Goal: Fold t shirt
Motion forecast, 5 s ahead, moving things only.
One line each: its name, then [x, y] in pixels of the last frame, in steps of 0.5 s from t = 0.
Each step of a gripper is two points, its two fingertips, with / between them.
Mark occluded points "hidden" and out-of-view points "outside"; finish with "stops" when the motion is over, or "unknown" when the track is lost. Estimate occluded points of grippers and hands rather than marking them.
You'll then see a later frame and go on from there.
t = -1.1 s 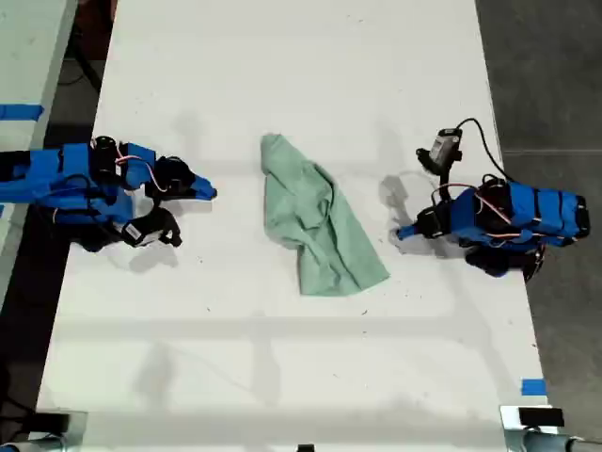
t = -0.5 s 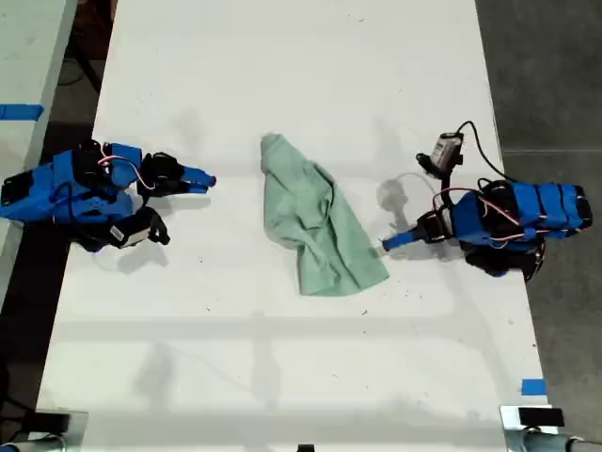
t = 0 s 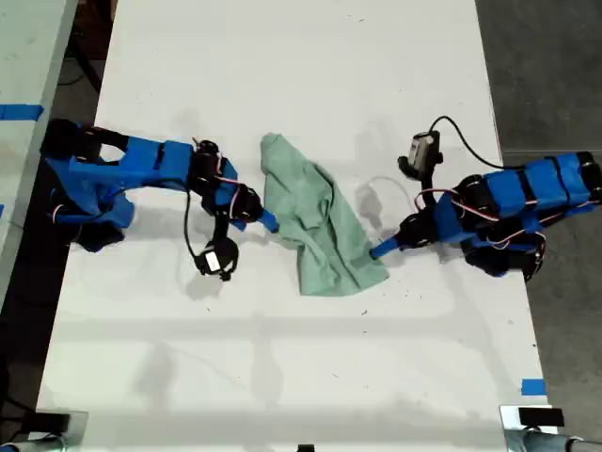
green t-shirt: [318, 224] [318, 224] [318, 224] [316, 224] [306, 233] [294, 226] [285, 206] [287, 186] [290, 178] [284, 183] [284, 183]
robot's left gripper: [249, 228]/[269, 231] [292, 274]/[311, 279] [302, 280]/[312, 283] [299, 277]/[300, 277] [290, 283]/[291, 283] [274, 284]/[274, 284] [268, 211]/[268, 211] [254, 160]/[254, 159] [254, 171]/[257, 170] [249, 157]/[268, 153] [214, 143]/[227, 135]
robot's right gripper: [400, 247]/[379, 250] [396, 250]/[377, 253] [392, 254]/[374, 258] [386, 265]/[369, 268] [362, 278]/[360, 278] [321, 266]/[319, 267] [302, 193]/[301, 193] [306, 139]/[305, 140] [336, 156]/[333, 157] [347, 141]/[326, 147] [376, 172]/[361, 176]

